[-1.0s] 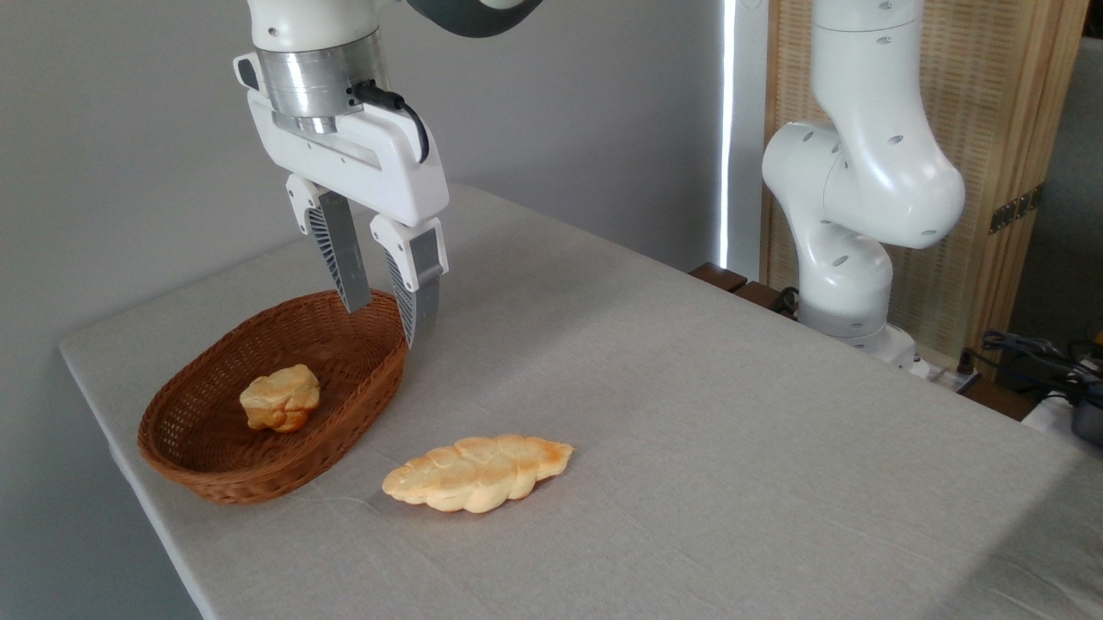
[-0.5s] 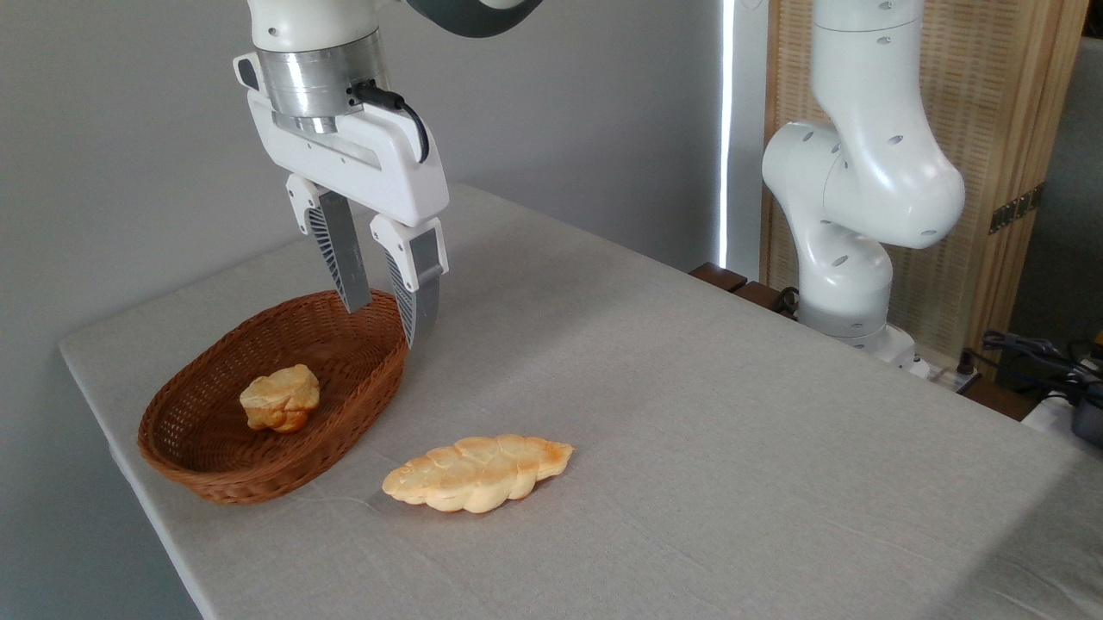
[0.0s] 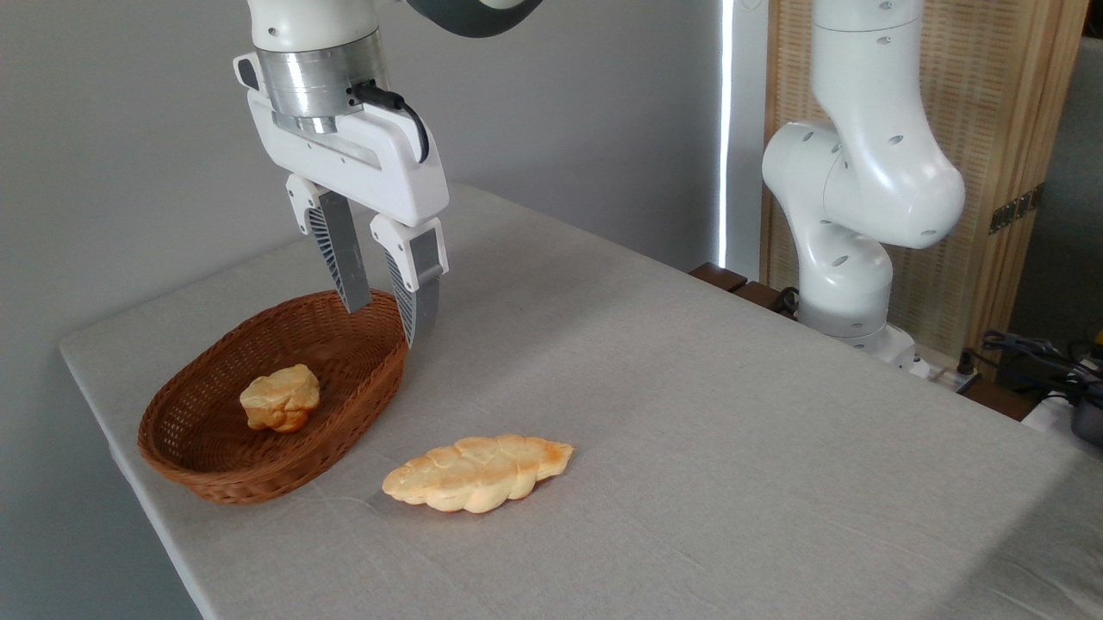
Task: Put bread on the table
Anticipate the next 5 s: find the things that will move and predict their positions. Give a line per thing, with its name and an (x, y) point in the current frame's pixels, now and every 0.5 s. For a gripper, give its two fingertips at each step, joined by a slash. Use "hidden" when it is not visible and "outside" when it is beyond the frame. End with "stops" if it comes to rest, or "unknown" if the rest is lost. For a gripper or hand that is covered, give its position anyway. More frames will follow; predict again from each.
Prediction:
robot gripper: (357, 308)/(414, 346) (357, 308)/(414, 346) (356, 308)/(412, 346) (342, 311)/(394, 349) (288, 325)/(337, 364) (253, 344)/(310, 380) (243, 350)/(301, 385) (244, 357)/(300, 395) (255, 379)/(310, 418) (263, 389)/(314, 428) (268, 390)/(311, 426)

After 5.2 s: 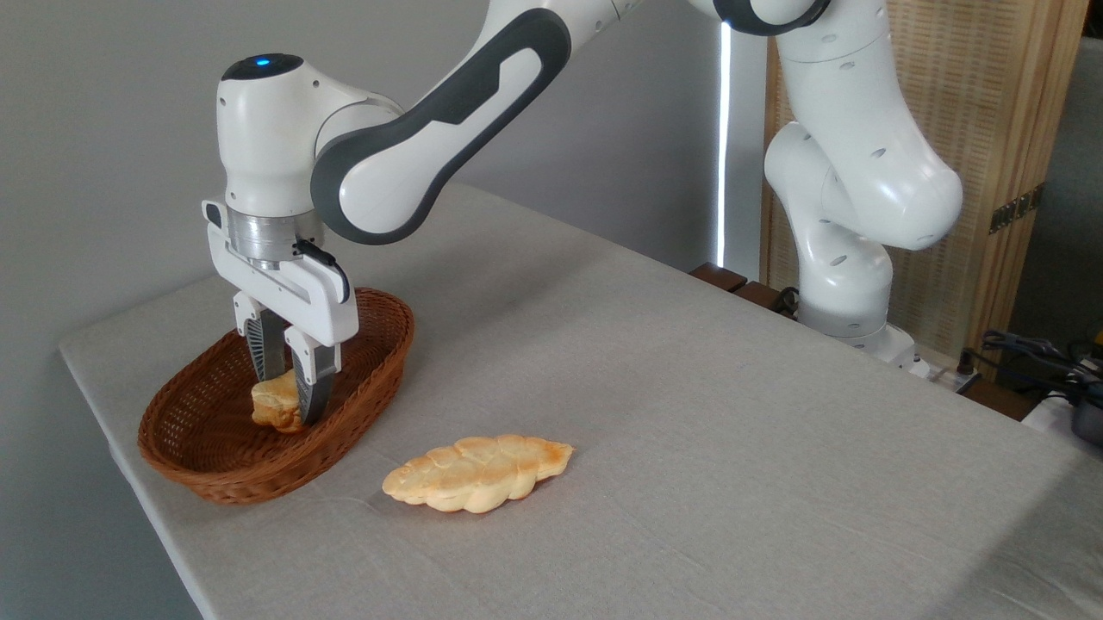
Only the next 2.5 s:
small round bread roll: (288, 400) (274, 380) (331, 362) (387, 370) (438, 385) (489, 400)
robot gripper: (271, 391)/(309, 424) (255, 370)/(294, 403) (310, 350)/(355, 381) (352, 350)/(398, 382) (387, 355)/(431, 388) (422, 360)/(465, 394)

